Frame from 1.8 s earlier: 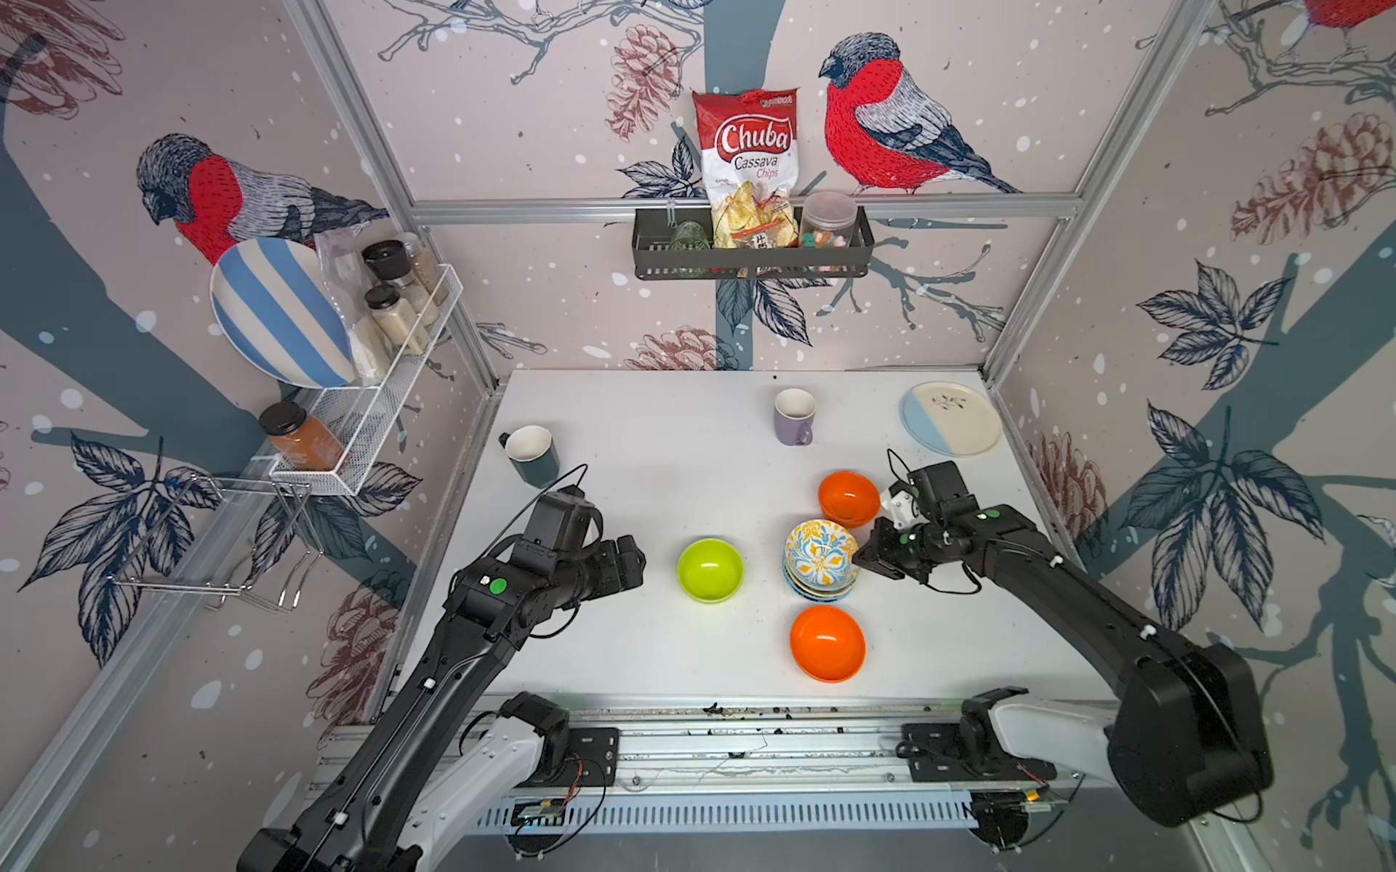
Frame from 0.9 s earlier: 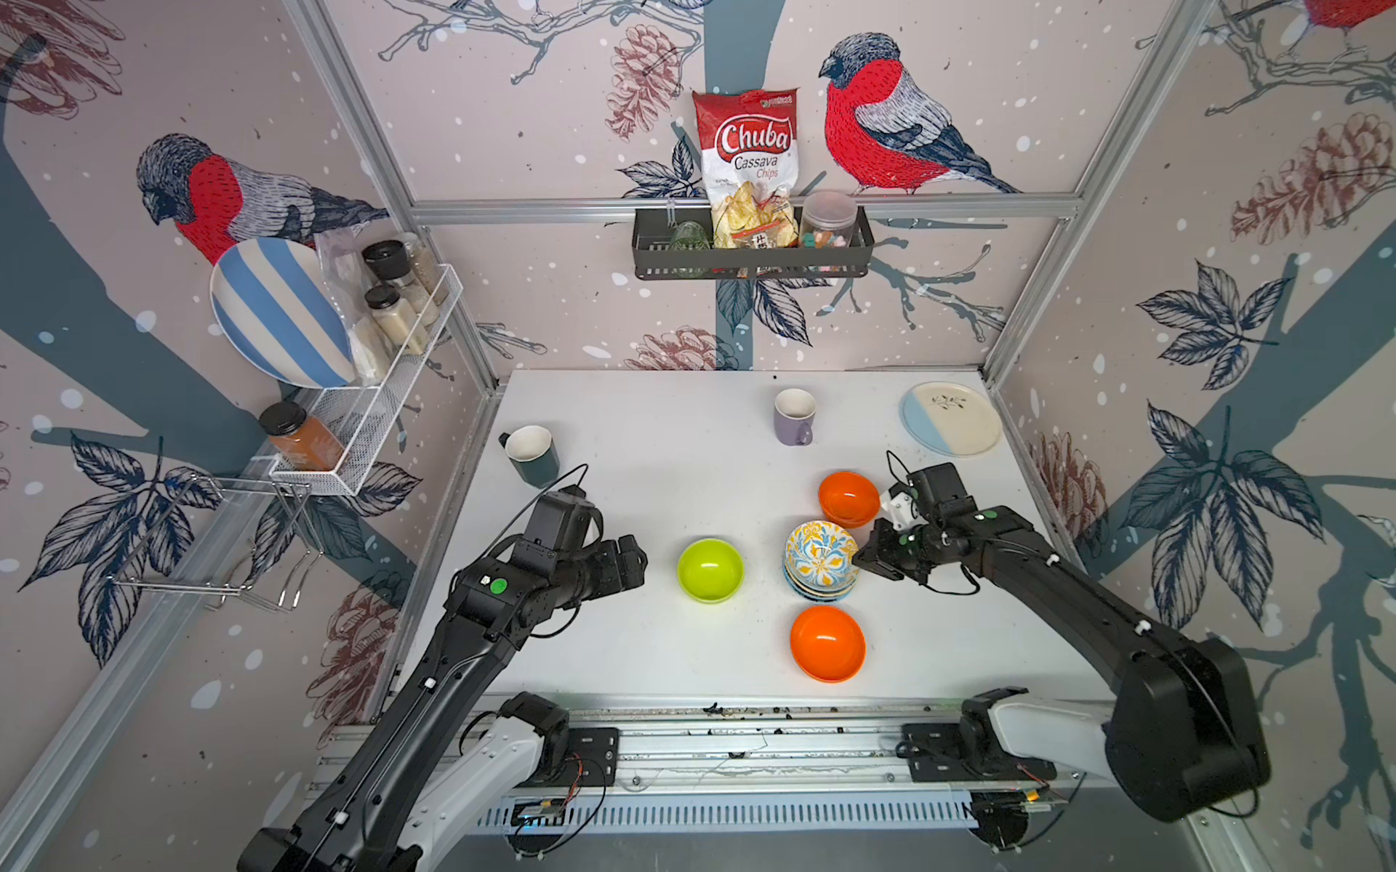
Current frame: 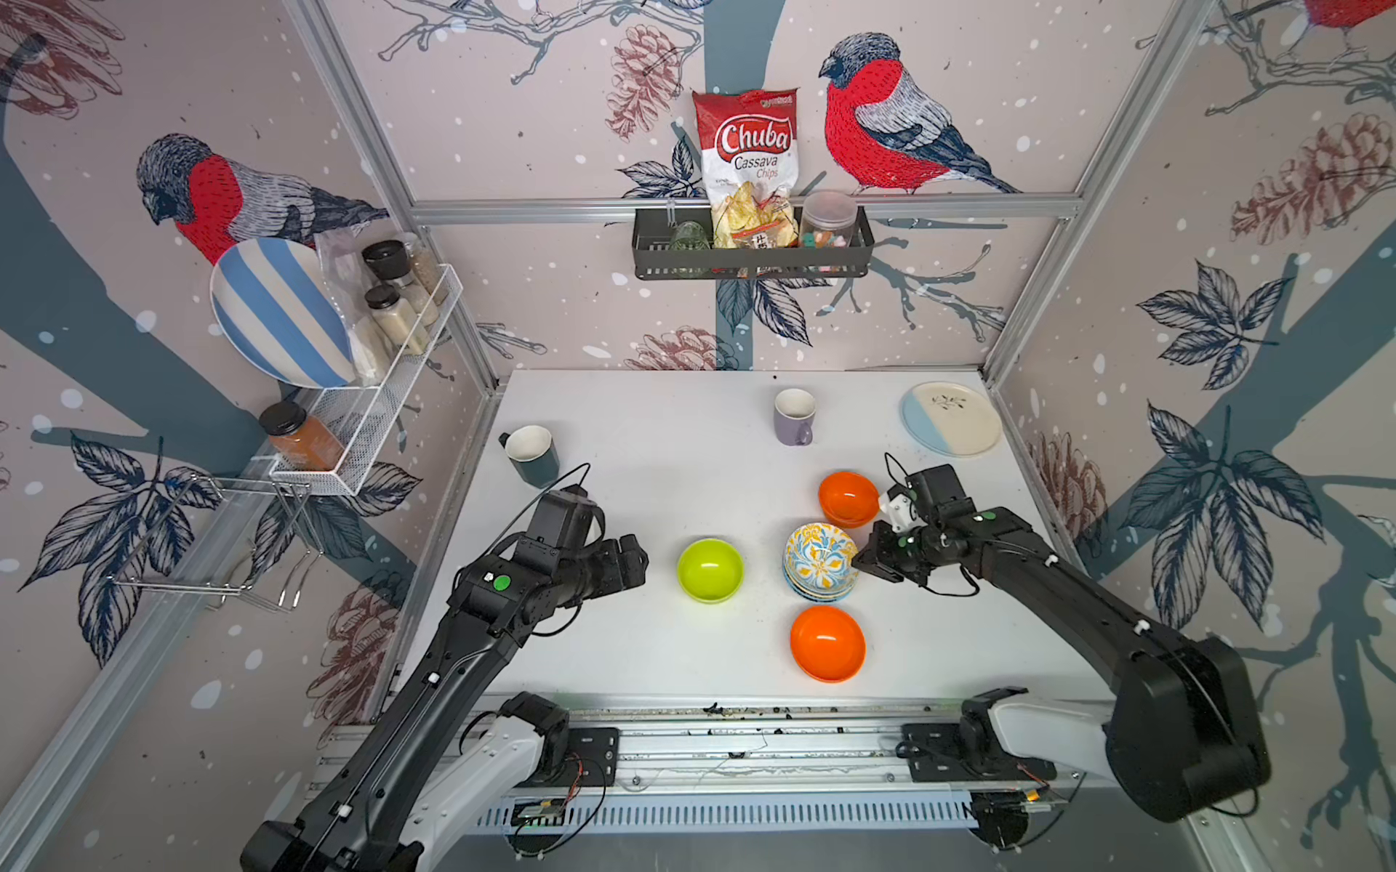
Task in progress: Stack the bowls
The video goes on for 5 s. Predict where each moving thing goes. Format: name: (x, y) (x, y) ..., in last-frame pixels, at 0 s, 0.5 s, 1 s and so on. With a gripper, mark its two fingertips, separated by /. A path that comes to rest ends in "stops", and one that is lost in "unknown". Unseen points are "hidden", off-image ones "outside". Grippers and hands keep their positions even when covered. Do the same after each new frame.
robot's right gripper: (853, 564)/(854, 565) (853, 564)/(854, 565) (850, 563)/(856, 566) (850, 563)/(856, 566) (851, 561)/(859, 565) (867, 550)/(876, 556) (888, 509)/(908, 521) (878, 499)/(893, 507) (874, 508)/(882, 511) stops

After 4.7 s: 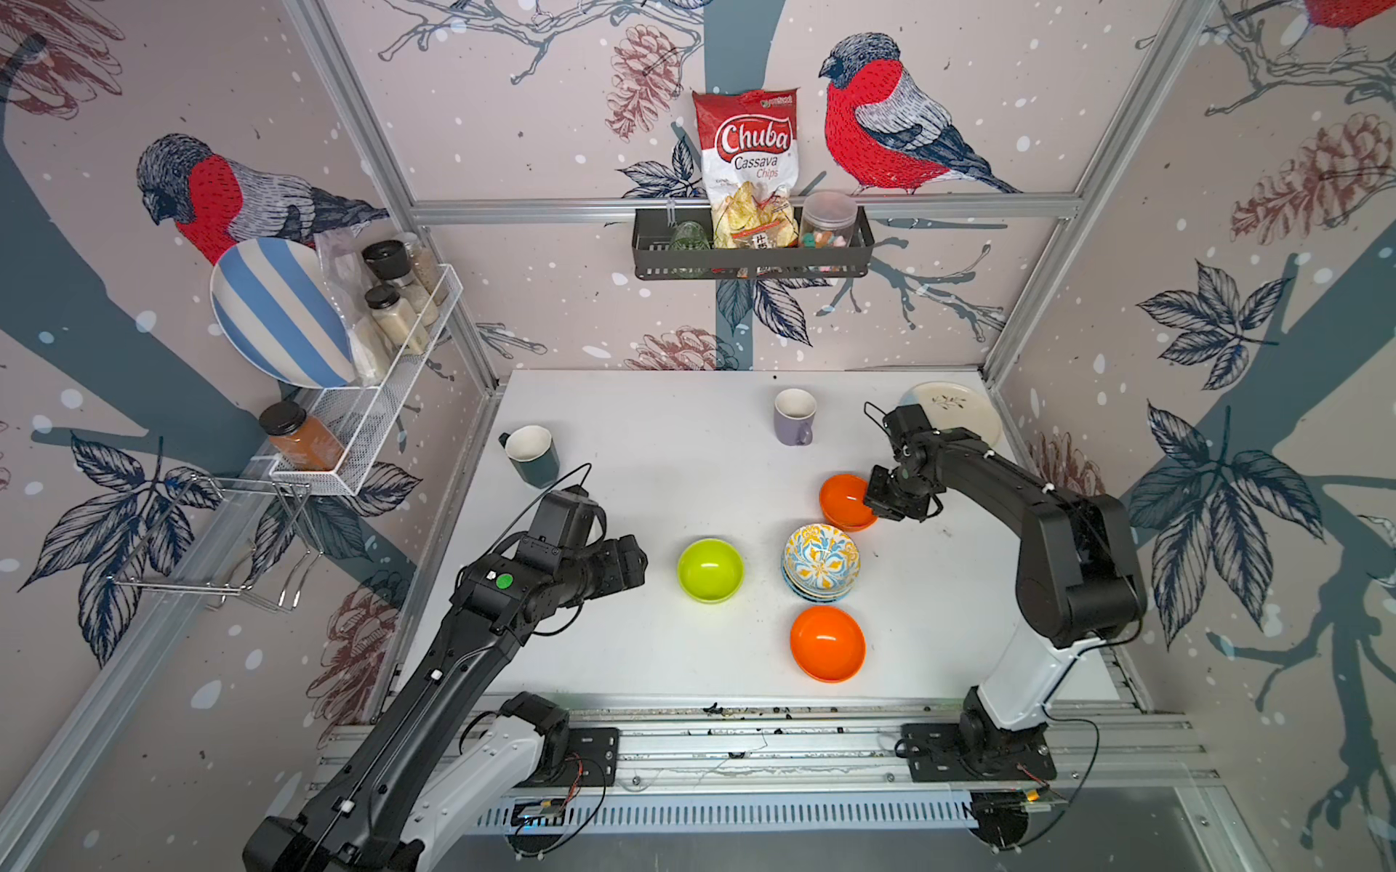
small orange bowl: (848, 501) (851, 486) (809, 488) (768, 525) (739, 546) (731, 551) (725, 555) (719, 558) stops
robot's left gripper: (596, 574)/(644, 560) (596, 572)/(645, 558) (628, 543)/(667, 534) (678, 536)/(711, 535) (694, 547)/(715, 548) (697, 548)/(704, 549) (691, 550)/(693, 550) (680, 551)/(682, 551) stops
robot's right gripper: (874, 513)/(876, 514) (878, 495)/(879, 495) (840, 494)/(842, 494) (800, 524)/(802, 524) (769, 542)/(771, 542) (764, 545)/(766, 545) (750, 546)/(771, 544) (796, 500)/(825, 504) (818, 507)/(846, 513) stops

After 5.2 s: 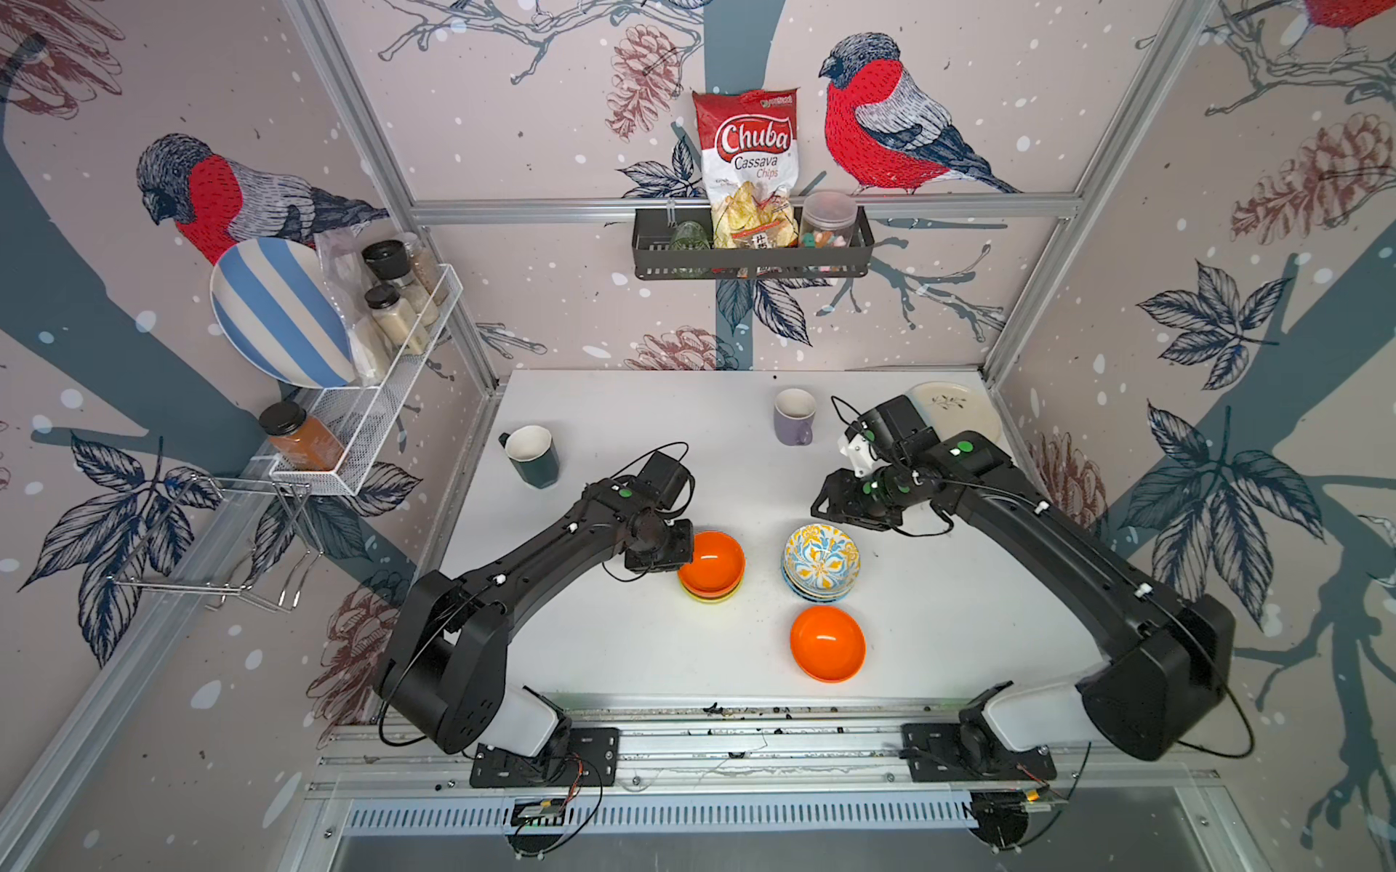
robot's left gripper: (679, 562)/(680, 562) (678, 565)/(680, 564) (679, 565)/(681, 565) (679, 564)/(681, 564) (680, 563)/(681, 562) (680, 563)/(682, 563) (678, 563)/(682, 563) (670, 560)/(690, 559) (634, 559)/(665, 554) (617, 579)/(649, 573) (616, 581)/(649, 576)
robot's right gripper: (813, 512)/(839, 518) (809, 514)/(835, 519) (805, 518)/(832, 522) (804, 519)/(830, 523) (804, 519)/(830, 523) (802, 520)/(829, 524) (802, 520)/(828, 524) (801, 520)/(828, 523) (831, 536)/(859, 540) (856, 625)/(877, 626) (846, 633)/(864, 634)

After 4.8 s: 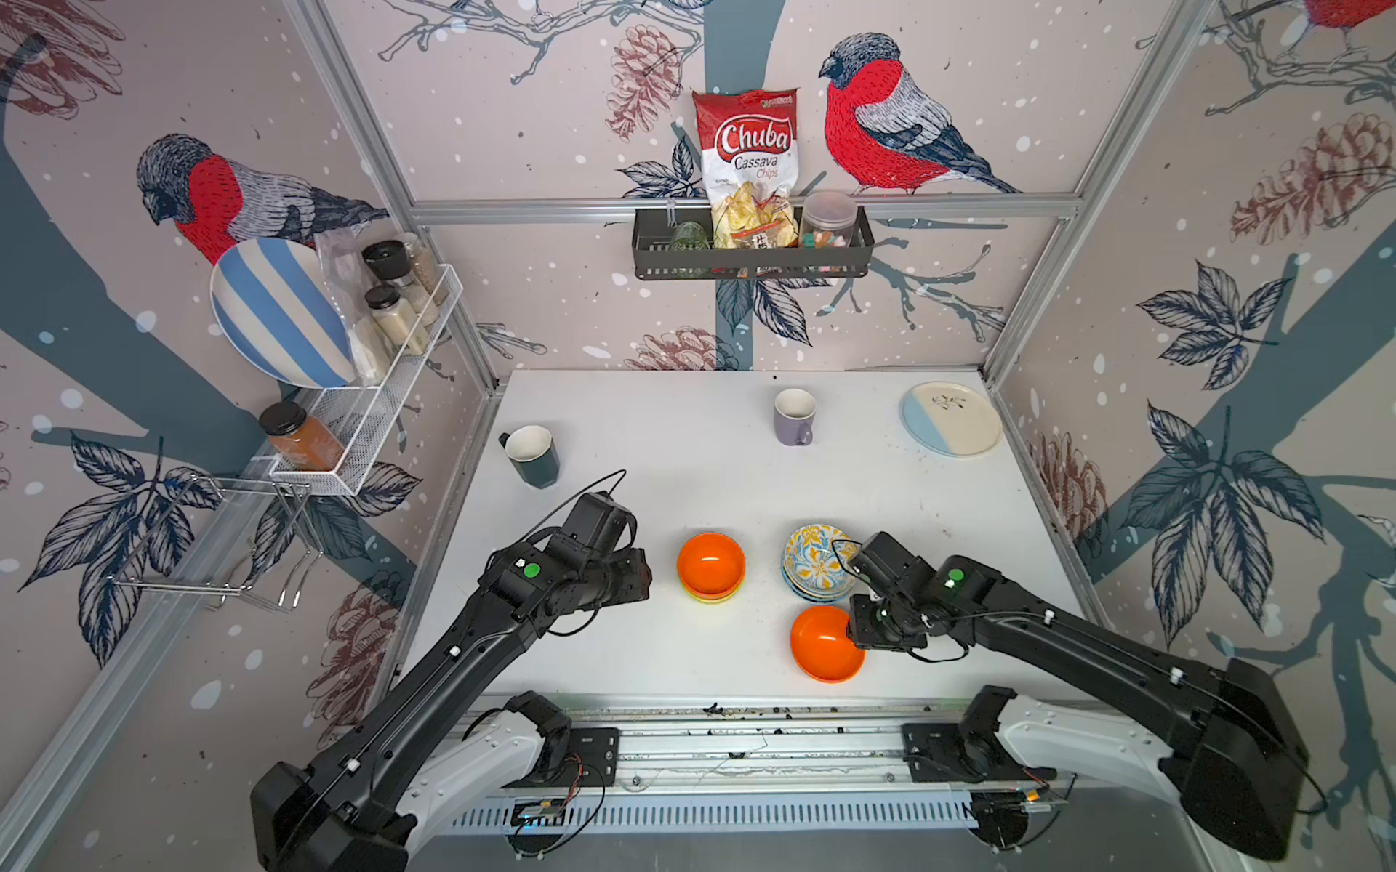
larger orange bowl: (827, 643) (827, 643) (822, 632) (811, 606) (797, 550) (778, 528) (764, 530) (761, 534) (759, 536) (756, 536) (748, 534)
robot's left gripper: (616, 581)/(649, 575) (616, 583)/(649, 577) (616, 583)/(648, 577) (621, 565)/(653, 559) (643, 527)/(676, 522) (683, 508)/(710, 504) (709, 519)/(729, 518) (716, 527)/(729, 527) (719, 531)/(728, 531) (722, 531)/(725, 531) (715, 530)/(716, 530)
robot's right gripper: (848, 633)/(868, 635) (853, 634)/(864, 635) (859, 638)/(861, 638) (845, 604)/(847, 604) (832, 533)/(833, 533) (810, 525)/(811, 525) (794, 527)/(796, 527) (793, 530)/(794, 530) (791, 531)/(793, 531) (790, 530)/(791, 530) (778, 523)/(802, 522)

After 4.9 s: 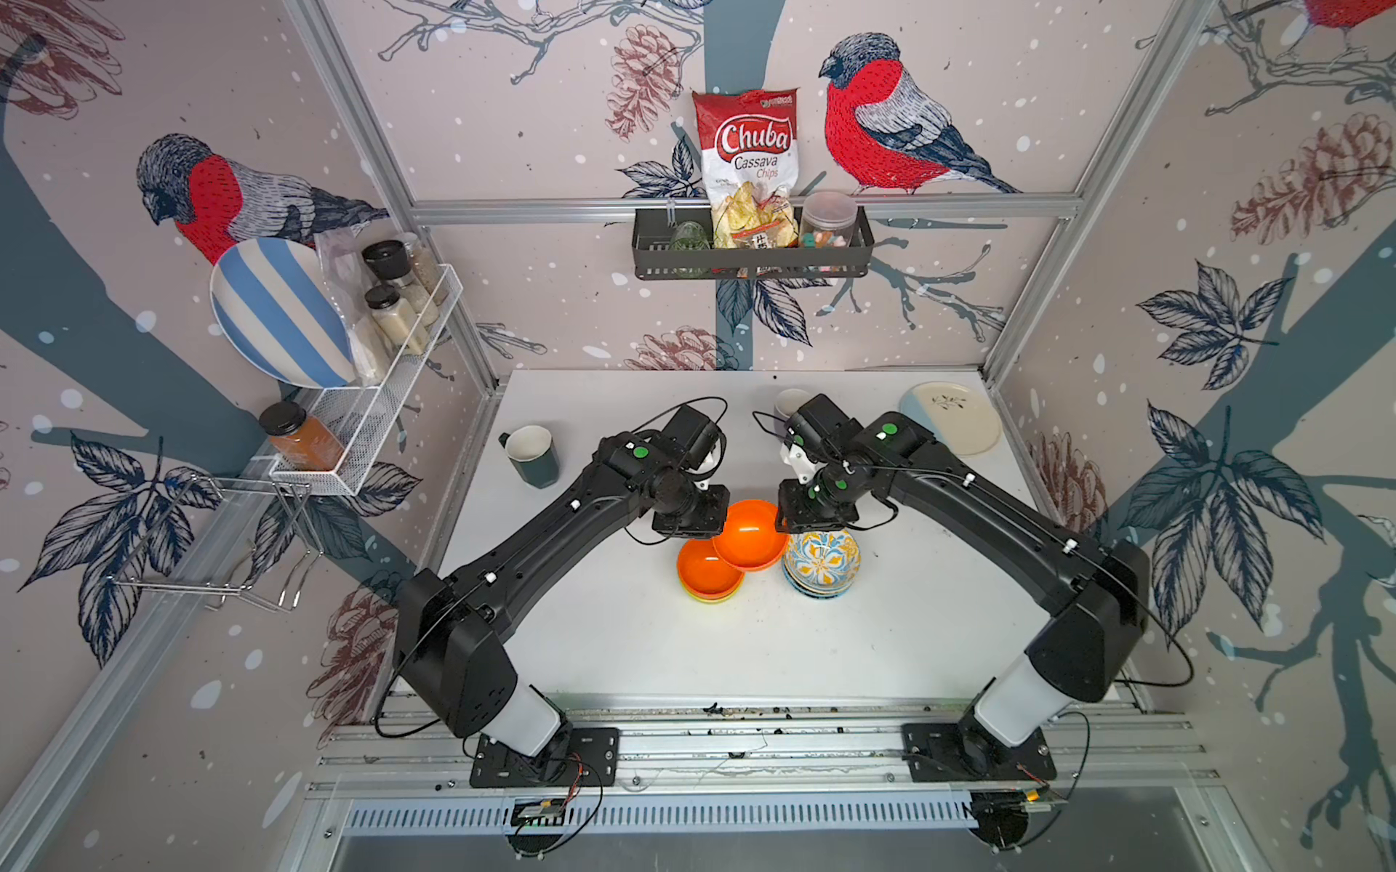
larger orange bowl: (750, 534) (731, 532) (718, 545) (713, 552) stops
robot's left gripper: (717, 530)/(718, 530) (697, 528)/(698, 528) (682, 542)/(683, 542) (680, 549)/(681, 549) stops
robot's right gripper: (778, 527)/(800, 526) (805, 501)/(834, 503) (815, 506)/(842, 509) (813, 507)/(841, 510) (812, 510)/(840, 513) stops

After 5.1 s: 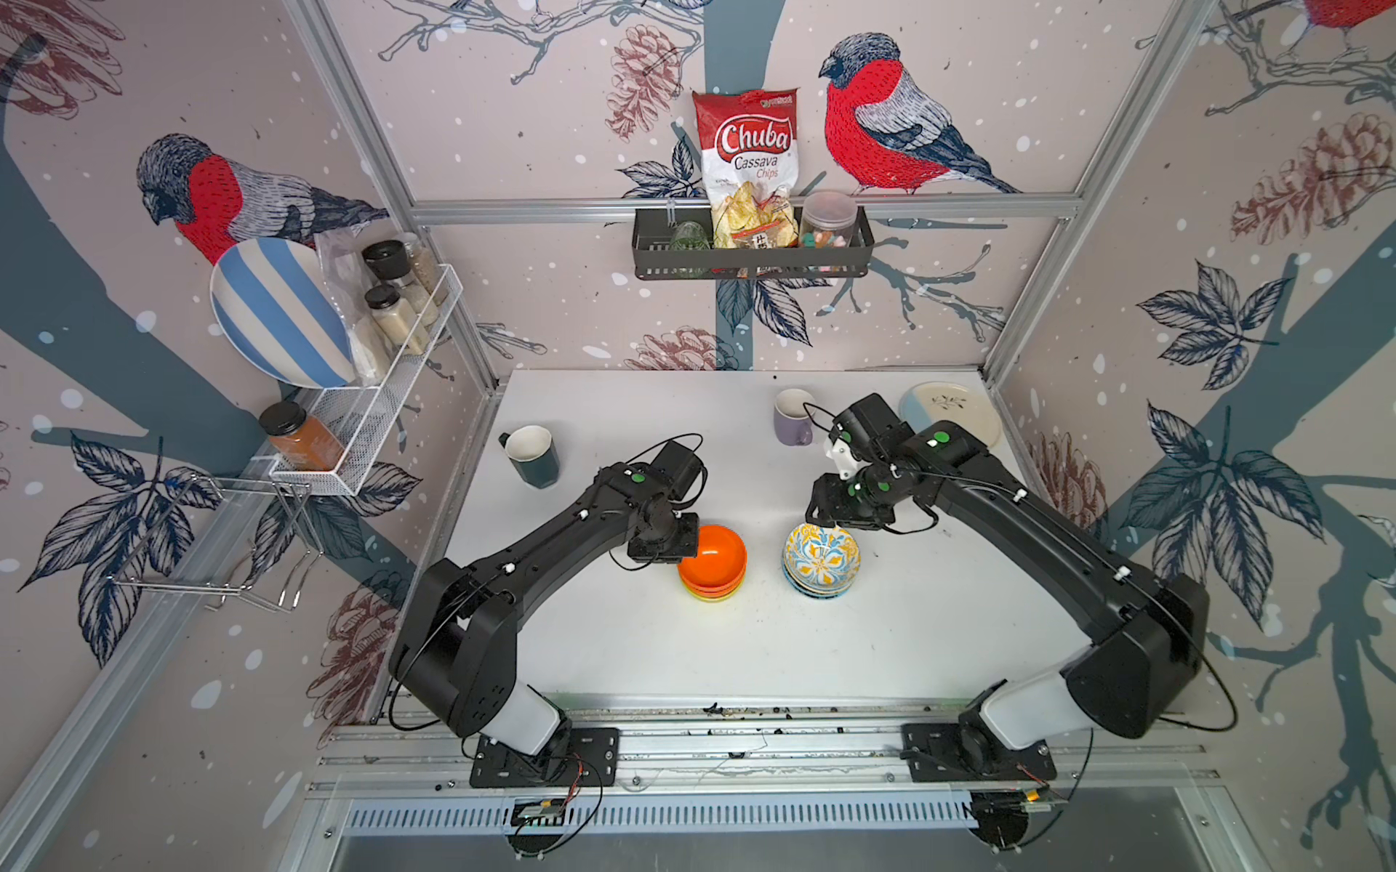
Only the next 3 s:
robot's left gripper: (679, 555)/(680, 555) (679, 555)/(680, 555) (675, 553)/(685, 553) (662, 543)/(681, 542) (544, 503)/(604, 494) (530, 521)/(581, 518) (537, 497)/(588, 492)
robot's right gripper: (808, 519)/(836, 521) (807, 519)/(835, 521) (806, 518)/(835, 520) (807, 509)/(836, 511) (917, 460)/(973, 484) (940, 513)/(997, 534) (937, 481)/(992, 500)

